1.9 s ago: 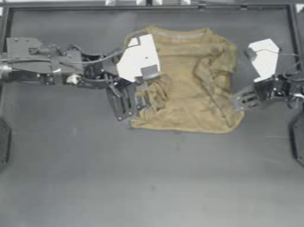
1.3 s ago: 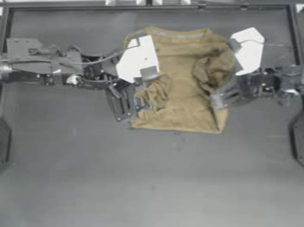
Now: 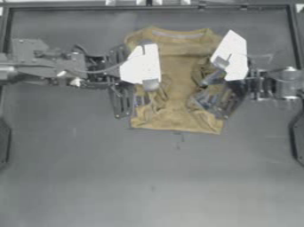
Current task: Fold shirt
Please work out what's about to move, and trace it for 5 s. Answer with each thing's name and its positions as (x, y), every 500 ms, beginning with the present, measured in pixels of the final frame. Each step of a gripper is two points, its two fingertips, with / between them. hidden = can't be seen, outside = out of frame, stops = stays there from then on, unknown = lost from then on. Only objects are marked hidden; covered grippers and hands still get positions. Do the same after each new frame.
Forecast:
mustard shirt: (179, 80) (179, 80) (179, 80) (179, 80) (179, 80) (179, 80) (179, 80) (179, 78) (178, 79) (175, 92) (166, 107)
robot's left gripper: (149, 72)/(153, 104) (150, 78)/(151, 109) (149, 85)/(149, 116) (148, 97)/(147, 127) (150, 102)/(148, 131) (149, 104)/(148, 133) (149, 106)/(148, 135) (147, 115)/(147, 121) (145, 121)/(145, 122) (135, 131)/(135, 133) (120, 149)/(120, 150)
robot's right gripper: (189, 103)/(204, 79) (207, 117)/(212, 86) (208, 123)/(211, 92) (209, 129)/(212, 99) (208, 134)/(211, 104) (204, 136)/(207, 107) (204, 137)/(207, 109) (206, 129)/(208, 116) (207, 127)/(207, 126) (208, 135)/(208, 133) (204, 143)/(204, 141)

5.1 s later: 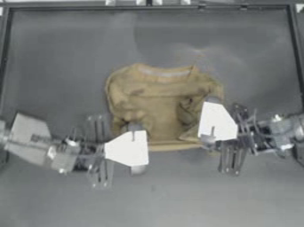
mustard shirt: (164, 110) (158, 129) (155, 127) (157, 122) (156, 118) stops
robot's left gripper: (118, 152)/(118, 154) (103, 174)/(103, 176) (104, 158)/(105, 159) (108, 123)/(109, 125) (110, 99)/(110, 101) (111, 98)/(111, 99) (110, 97)/(115, 109) (114, 86)/(123, 105) (118, 71)/(132, 99) (130, 73)/(141, 102) (139, 76)/(148, 106)
robot's right gripper: (204, 145)/(204, 143) (204, 163)/(205, 161) (203, 151)/(204, 149) (203, 119)/(204, 117) (204, 98)/(205, 97) (202, 100)/(203, 98) (202, 98)/(203, 96) (190, 103)/(208, 82) (187, 99)/(207, 80) (194, 115)/(216, 102) (200, 115)/(223, 110)

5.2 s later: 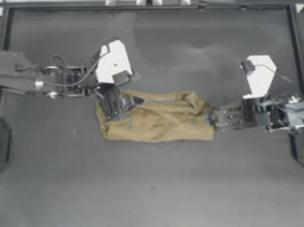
mustard shirt: (156, 116) (156, 116) (156, 116) (156, 116) (155, 115) (156, 114) (158, 112) (163, 109) (167, 109) stops
robot's left gripper: (139, 76)/(148, 106) (141, 80)/(150, 110) (141, 80)/(150, 110) (141, 82)/(149, 111) (147, 89)/(154, 118) (157, 101)/(162, 129) (163, 105)/(167, 133) (175, 107)/(179, 135) (176, 104)/(180, 132) (173, 93)/(177, 122) (148, 98)/(153, 128)
robot's right gripper: (201, 117)/(224, 113) (199, 121)/(223, 118) (192, 122)/(214, 121) (200, 121)/(208, 120) (201, 118)/(202, 118) (200, 114)/(201, 113) (197, 112)/(198, 112) (192, 102)/(193, 102) (201, 103)/(202, 102) stops

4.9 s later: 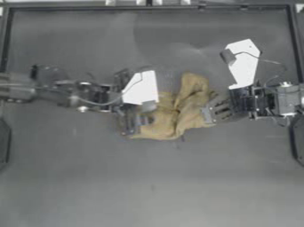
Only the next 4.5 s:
mustard shirt: (167, 109) (167, 109) (168, 109) (170, 108) (169, 108) (165, 111) (163, 114) (159, 114) stops
robot's left gripper: (155, 94)/(160, 124) (141, 107)/(144, 136) (153, 109)/(156, 137) (159, 104)/(163, 132) (140, 82)/(146, 112) (120, 82)/(127, 112) (114, 85)/(121, 115) (111, 85)/(119, 114) (108, 75)/(117, 106) (133, 68)/(142, 100)
robot's right gripper: (202, 103)/(204, 103) (203, 103)/(204, 103) (199, 98)/(200, 97) (191, 100)/(192, 100) (186, 104)/(187, 104) (170, 108)/(172, 107) (153, 115)/(155, 114) (135, 121)/(158, 106) (149, 112)/(172, 95) (168, 113)/(187, 94)

